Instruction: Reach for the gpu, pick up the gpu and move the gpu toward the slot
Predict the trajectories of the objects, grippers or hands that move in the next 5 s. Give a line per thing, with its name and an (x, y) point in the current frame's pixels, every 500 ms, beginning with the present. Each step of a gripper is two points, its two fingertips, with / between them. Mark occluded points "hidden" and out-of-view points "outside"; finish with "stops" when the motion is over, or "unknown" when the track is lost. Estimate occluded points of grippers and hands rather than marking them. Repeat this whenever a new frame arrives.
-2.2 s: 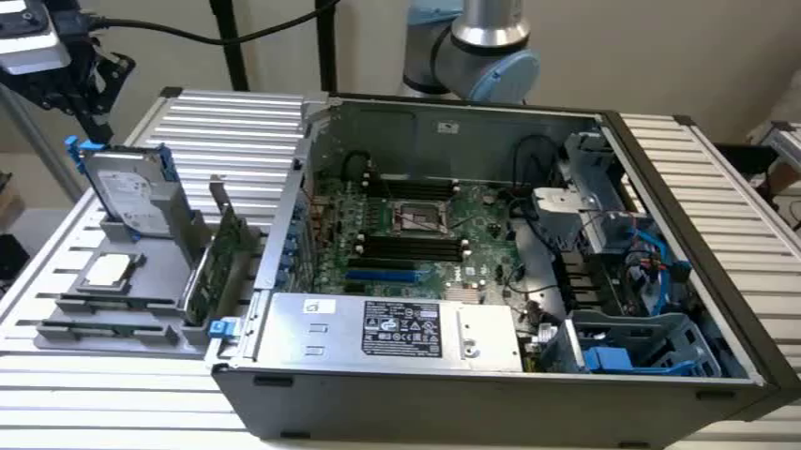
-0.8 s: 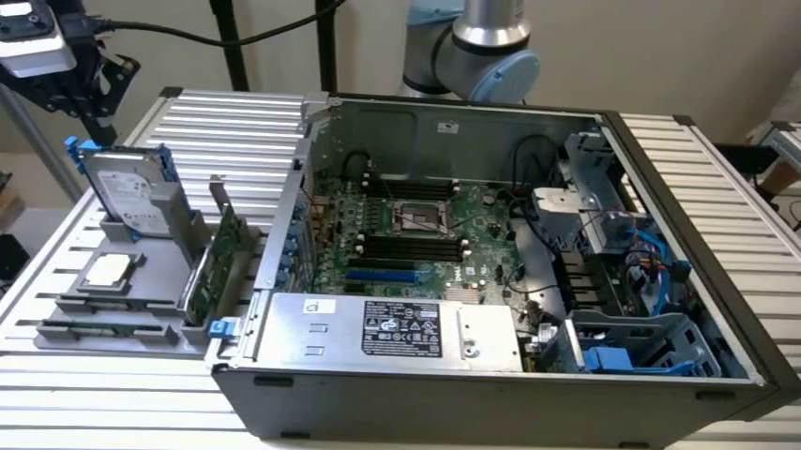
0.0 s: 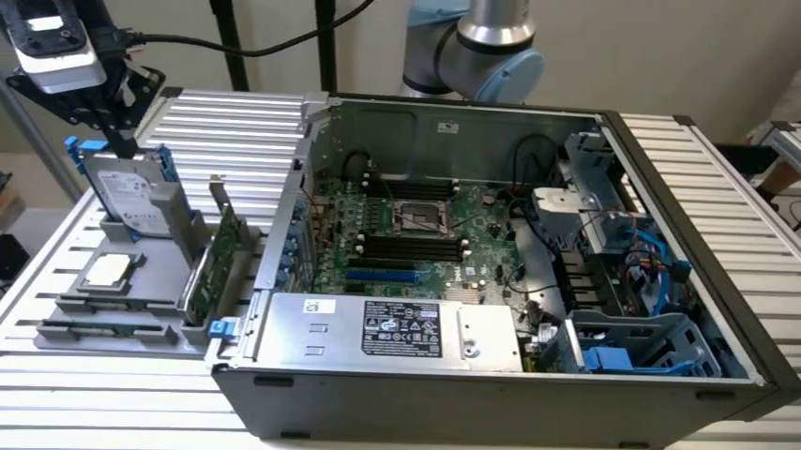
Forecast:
black robot gripper: (124, 157)/(133, 155) (132, 168)/(141, 165) (142, 179)/(151, 176) (153, 189)/(163, 186) (167, 198)/(176, 196) (177, 205)/(186, 203) (180, 207)/(189, 205) (180, 207)/(189, 205) (180, 207)/(189, 205) (174, 207)/(195, 206) (166, 207)/(202, 207)

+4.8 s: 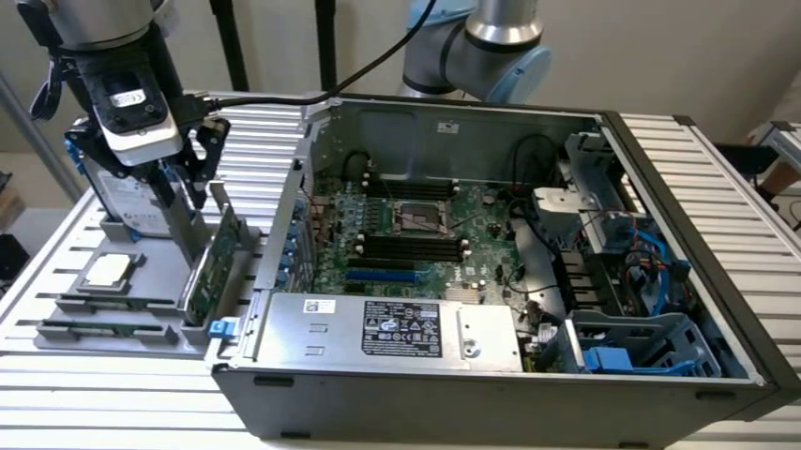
black robot gripper: (168, 207)/(200, 207) (161, 211)/(197, 211) (155, 216)/(192, 217) (159, 222)/(195, 222) (165, 229)/(202, 229) (170, 235)/(204, 235) (173, 240)/(207, 240) (176, 245)/(209, 245) (179, 250)/(211, 249) (181, 254)/(212, 253) (183, 259)/(214, 256)

